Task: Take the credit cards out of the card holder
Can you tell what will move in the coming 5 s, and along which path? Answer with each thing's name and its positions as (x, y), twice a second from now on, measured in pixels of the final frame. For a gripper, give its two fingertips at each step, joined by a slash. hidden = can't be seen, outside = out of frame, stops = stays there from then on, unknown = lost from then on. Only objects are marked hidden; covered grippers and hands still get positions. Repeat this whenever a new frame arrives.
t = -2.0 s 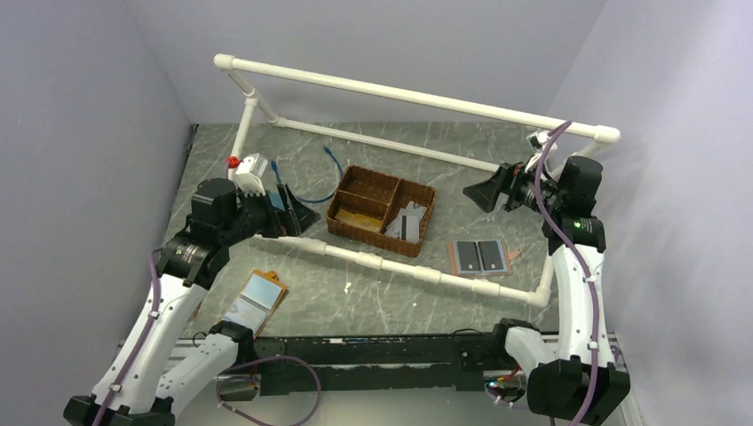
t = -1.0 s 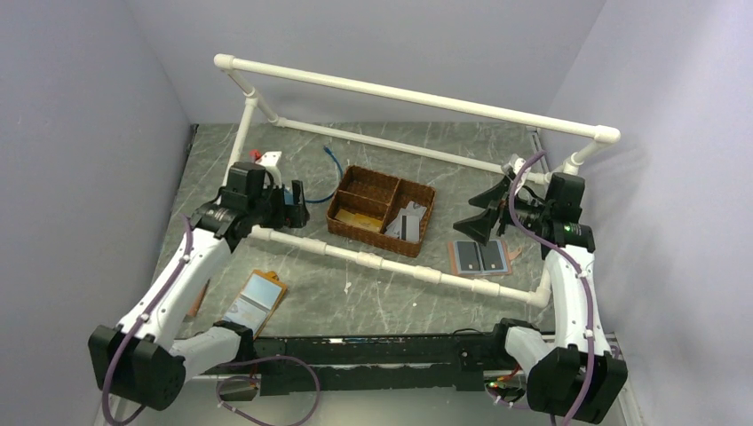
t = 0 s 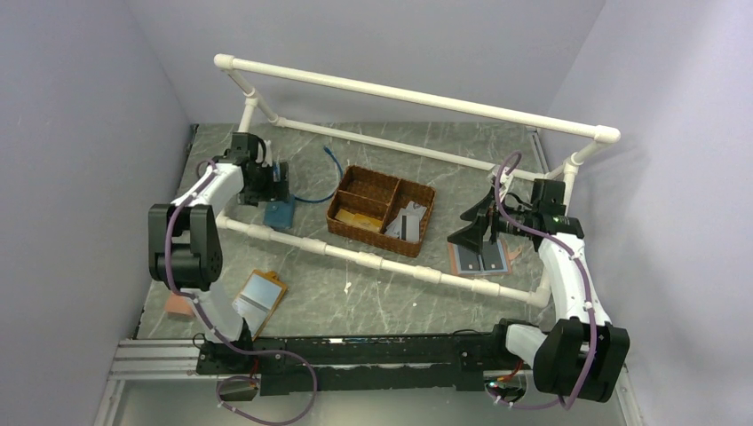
blue card holder: (280, 211) (280, 211) (279, 203) (295, 203) (332, 244) (361, 302) (373, 311) (379, 313) stops
left gripper: (286, 179)/(286, 199) (301, 202)/(282, 204) (293, 199)/(282, 198) (303, 196)/(295, 199) (338, 238)/(333, 242) (373, 300)/(364, 298) (392, 306)/(380, 308) (387, 296)/(375, 315) (380, 305)/(366, 325) (389, 308)/(377, 327) (389, 311)/(379, 326)
right gripper: (460, 217)/(447, 239) (459, 218)/(446, 240) (458, 218)/(445, 241) (458, 218)/(445, 241) (457, 218)/(444, 242) (456, 218)/(444, 243) (455, 221)/(444, 248) (439, 245)/(435, 270) (411, 284)/(417, 299) stops

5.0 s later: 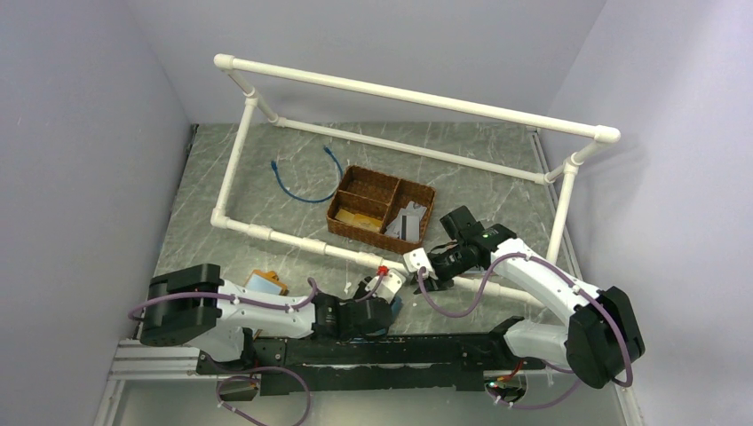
blue card holder: (381, 314) (378, 308) (370, 304) stops
left gripper: (389, 312)/(379, 326) (378, 306)/(372, 319) (365, 298)/(361, 307) (368, 297)/(363, 307) (364, 295)/(359, 307) (357, 292)/(354, 307) (356, 289)/(352, 307) (362, 285)/(354, 304) (368, 282)/(354, 289) (367, 282)/(335, 283) (374, 287)/(343, 287)
right gripper: (411, 282)/(415, 294) (409, 284)/(414, 294) (394, 296)/(400, 308) (382, 300)/(388, 311) (377, 301)/(383, 311) (375, 301)/(381, 311) (377, 301)/(383, 311) (381, 301)/(387, 311) stops

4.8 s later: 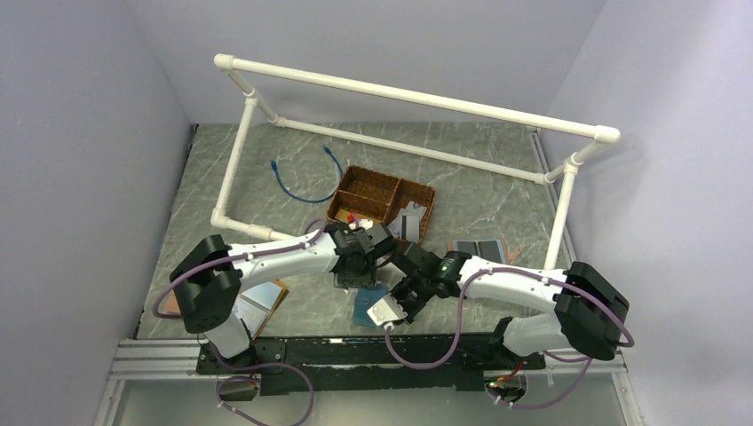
blue card holder: (372, 305) (372, 306) (372, 307) (372, 307) (371, 306) (371, 306) (364, 306) (356, 305) (349, 305) (343, 304) (338, 304)
left gripper: (373, 286)/(340, 286) (378, 289)/(348, 289) (375, 293)/(351, 293) (374, 296)/(352, 296) (372, 298)/(354, 298) (367, 299)/(360, 298) (359, 299)/(352, 298) (350, 300)/(343, 299) (342, 300)/(335, 299) (336, 302)/(329, 301) (330, 304)/(323, 303)
right gripper: (385, 304)/(389, 313) (382, 306)/(387, 315) (381, 307)/(386, 317) (381, 307)/(386, 317) (387, 308)/(392, 318) (384, 306)/(388, 315) (376, 306)/(380, 315) (368, 306)/(372, 315) (359, 306)/(363, 314) (350, 306)/(353, 314) (341, 306)/(344, 314)

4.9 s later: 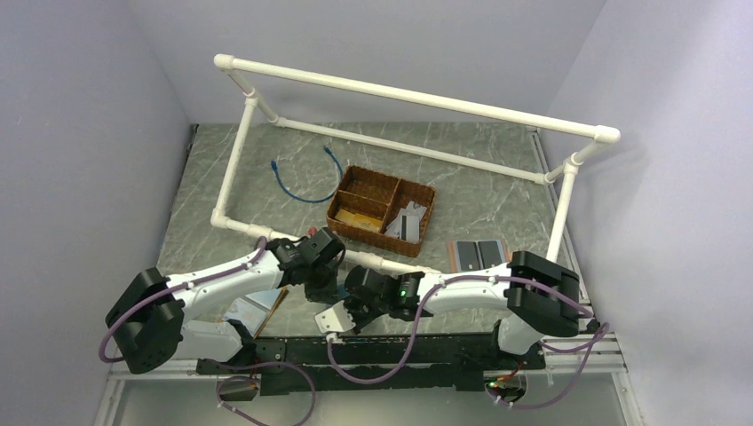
blue card holder: (338, 304) (337, 304) (337, 304) (335, 302) (335, 300) (340, 292) (355, 292) (371, 299) (364, 298) (357, 298) (352, 298)
left gripper: (331, 304)/(324, 302) (328, 306)/(321, 305) (326, 306)/(319, 305) (324, 305)/(317, 304) (314, 304)/(309, 304) (324, 286)/(320, 290) (349, 275)/(346, 279) (365, 279)/(362, 284) (346, 289)/(342, 293) (326, 299)/(321, 302) (310, 306)/(305, 309)
right gripper: (341, 306)/(345, 314) (338, 306)/(341, 314) (338, 306)/(341, 314) (335, 305)/(339, 313) (333, 302)/(337, 311) (358, 295)/(360, 301) (369, 280)/(371, 286) (380, 281)/(382, 287) (376, 288)/(379, 293) (372, 294)/(375, 300) (369, 298)/(373, 304)

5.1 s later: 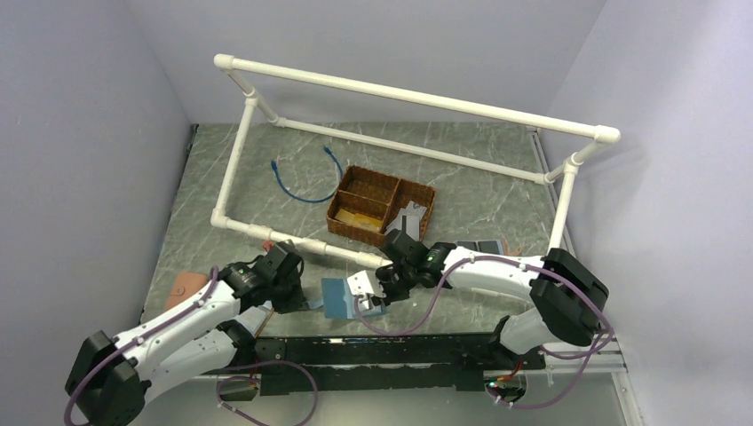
left gripper: (309, 306)/(305, 309) (323, 279)/(318, 284) (335, 278)/(329, 282) (328, 283)/(323, 288) (332, 286)/(328, 291) (336, 293)/(331, 299) (330, 301)/(325, 306) (334, 296)/(329, 302) (343, 294)/(337, 300) stops
right gripper: (369, 298)/(373, 304) (364, 294)/(367, 300) (358, 288)/(363, 294) (343, 291)/(348, 293) (338, 288)/(344, 290) (337, 287)/(343, 288) (344, 282)/(349, 283) (362, 282)/(369, 284) (367, 286)/(374, 289) (362, 287)/(369, 290) (356, 286)/(363, 288)

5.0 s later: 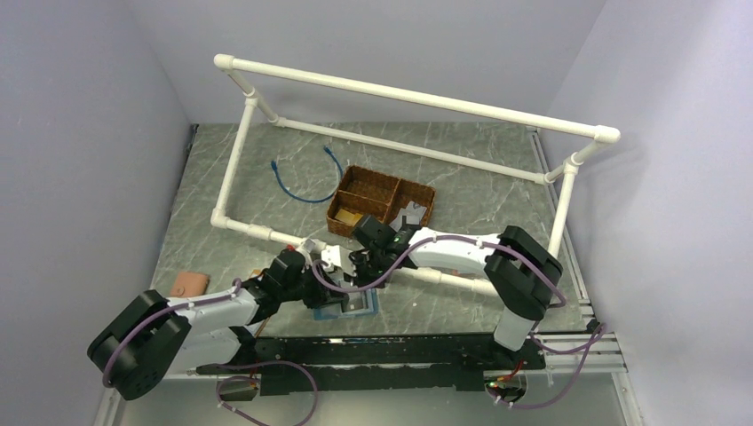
blue card holder: (345, 299) (342, 298) (341, 300) (339, 302) (335, 301) (335, 293) (335, 287) (333, 283) (336, 278) (338, 275) (340, 272)
left gripper: (348, 295)/(341, 302) (345, 297)/(338, 302) (350, 297)/(341, 304) (343, 301)/(336, 306) (335, 301)/(331, 306) (335, 293)/(331, 299) (337, 288)/(332, 294) (338, 286)/(333, 292) (342, 281)/(337, 287) (344, 278)/(339, 284) (346, 276)/(340, 282)

